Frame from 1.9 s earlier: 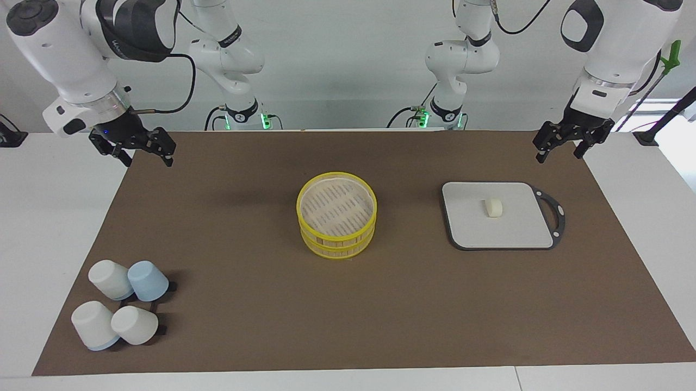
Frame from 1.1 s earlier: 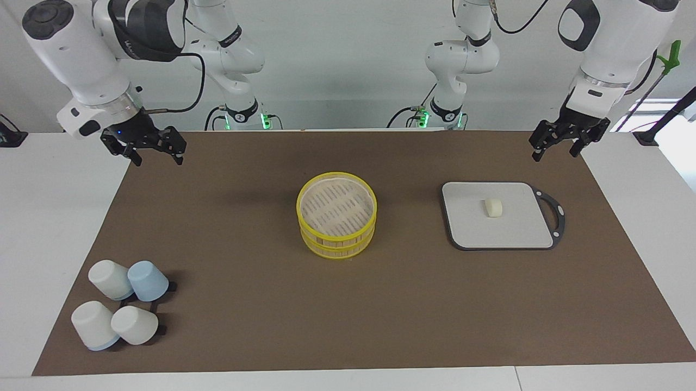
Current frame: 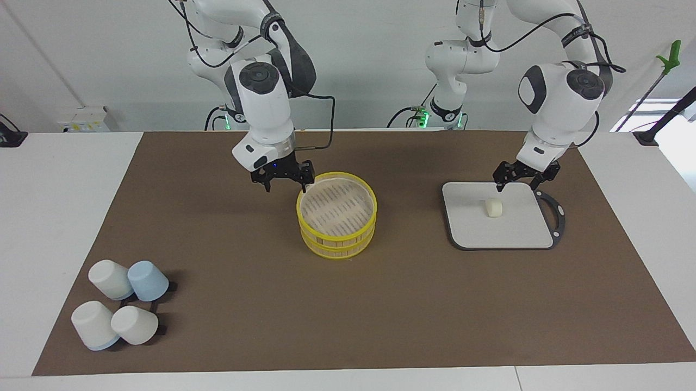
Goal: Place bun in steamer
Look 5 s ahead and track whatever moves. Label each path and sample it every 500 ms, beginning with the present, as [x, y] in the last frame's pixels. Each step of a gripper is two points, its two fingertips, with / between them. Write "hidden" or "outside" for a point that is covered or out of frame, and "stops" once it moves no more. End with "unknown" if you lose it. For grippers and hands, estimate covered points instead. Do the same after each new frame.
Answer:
yellow-rimmed steamer lid: [337, 211] [337, 211] [337, 211] [337, 211] [337, 211] [337, 210] [305, 214] [242, 226] [178, 238] [157, 242] [158, 240]
small white bun: [494, 206] [494, 206] [494, 206] [494, 206] [494, 206] [495, 207] [488, 204] [474, 196] [459, 189] [403, 187] [346, 203]
robot's left gripper: [500, 190]/[531, 189] [488, 197]/[517, 196] [483, 202]/[511, 202] [482, 204]/[510, 204] [485, 206]/[511, 205] [486, 208]/[507, 207] [492, 208]/[499, 208] [506, 202]/[514, 202] [470, 189]/[479, 189] [392, 184]/[401, 182] [341, 204]/[349, 203]
robot's right gripper: [271, 190]/[304, 191] [317, 185]/[350, 188] [357, 190]/[388, 195] [362, 194]/[393, 198] [361, 200]/[391, 202] [368, 206]/[380, 207] [373, 203]/[376, 203] [309, 203]/[313, 203] [223, 223]/[227, 223] [205, 227]/[209, 227] [206, 225]/[210, 224]

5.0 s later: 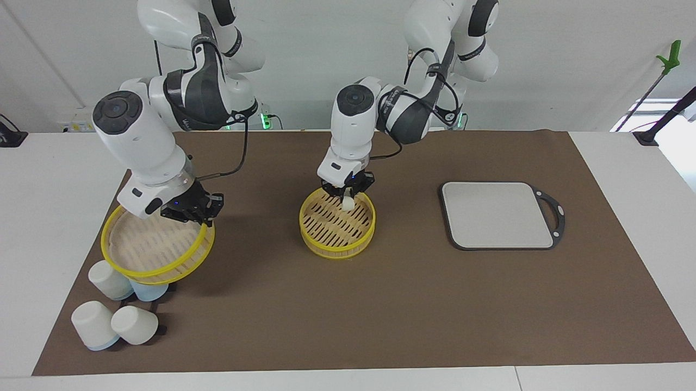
yellow-rimmed steamer lid: [158, 240] [159, 240] [163, 241] [174, 240] [204, 231] [278, 208] [330, 201] [338, 206] stops
small white bun: [347, 202] [343, 216] [342, 217] [341, 217] [341, 217] hidden hidden hidden hidden hidden hidden
robot's left gripper: [342, 201]/[350, 200] [337, 217]/[345, 215] [332, 220]/[343, 218] [323, 216]/[352, 212] [375, 209]/[405, 199] [469, 205]/[496, 193] [514, 175]/[543, 166] [535, 166]/[567, 157] [541, 149]/[575, 142] [538, 137]/[572, 132] [536, 139]/[571, 135]
robot's right gripper: [206, 225]/[210, 224] [207, 225]/[211, 224] [210, 227]/[213, 226] [216, 228]/[220, 227] [242, 223]/[245, 222] [318, 203]/[321, 203] [375, 205]/[378, 206] [376, 211]/[379, 212] [374, 215]/[377, 216] stops

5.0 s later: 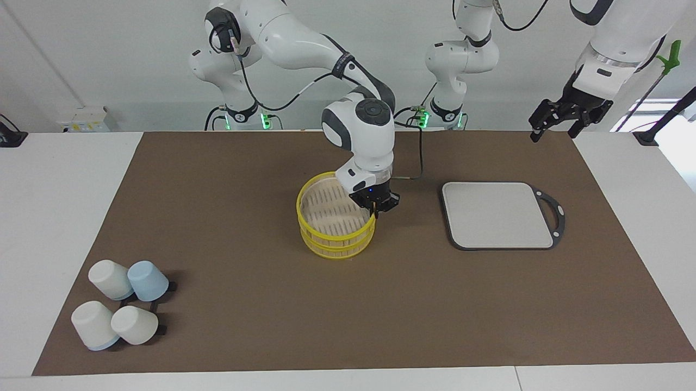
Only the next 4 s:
robot's right gripper: [372, 216]/[376, 217] [355, 203]/[382, 208] [273, 186]/[310, 187] [196, 185]/[235, 181] [157, 172]/[195, 171] [150, 173]/[189, 172] stops

